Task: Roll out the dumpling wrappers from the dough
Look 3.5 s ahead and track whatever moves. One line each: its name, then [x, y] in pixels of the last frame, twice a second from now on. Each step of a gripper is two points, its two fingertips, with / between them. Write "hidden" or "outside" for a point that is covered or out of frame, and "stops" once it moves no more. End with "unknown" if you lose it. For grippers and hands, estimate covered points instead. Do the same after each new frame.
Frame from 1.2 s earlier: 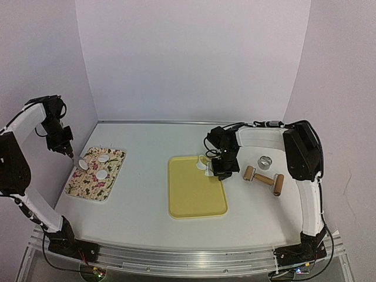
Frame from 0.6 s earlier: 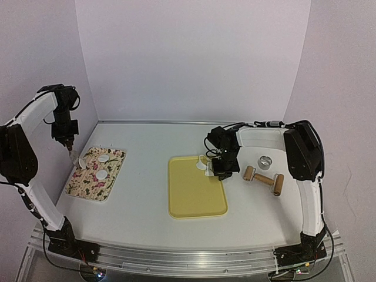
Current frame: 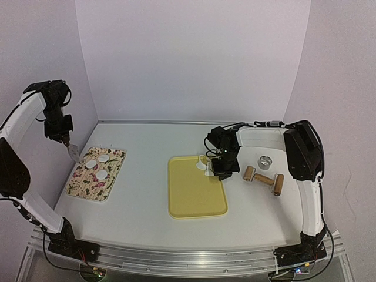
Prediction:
metal spatula with wooden handle: [70, 148] [99, 133] [136, 134] [146, 151] [147, 159] [146, 163] stops
left gripper: [63, 142]/[68, 141] [88, 132]/[90, 129] [123, 137]/[123, 133] [135, 155]/[135, 150] [136, 164]/[137, 159] [131, 177]/[135, 166] [116, 170]/[129, 156] [104, 155]/[112, 146]
right gripper: [220, 180]/[223, 179] [219, 175]/[231, 174] [239, 149]/[256, 152] [263, 137]/[280, 145] [264, 139]/[281, 147] [266, 145]/[284, 153] [273, 148]/[291, 154] [288, 150]/[294, 151]

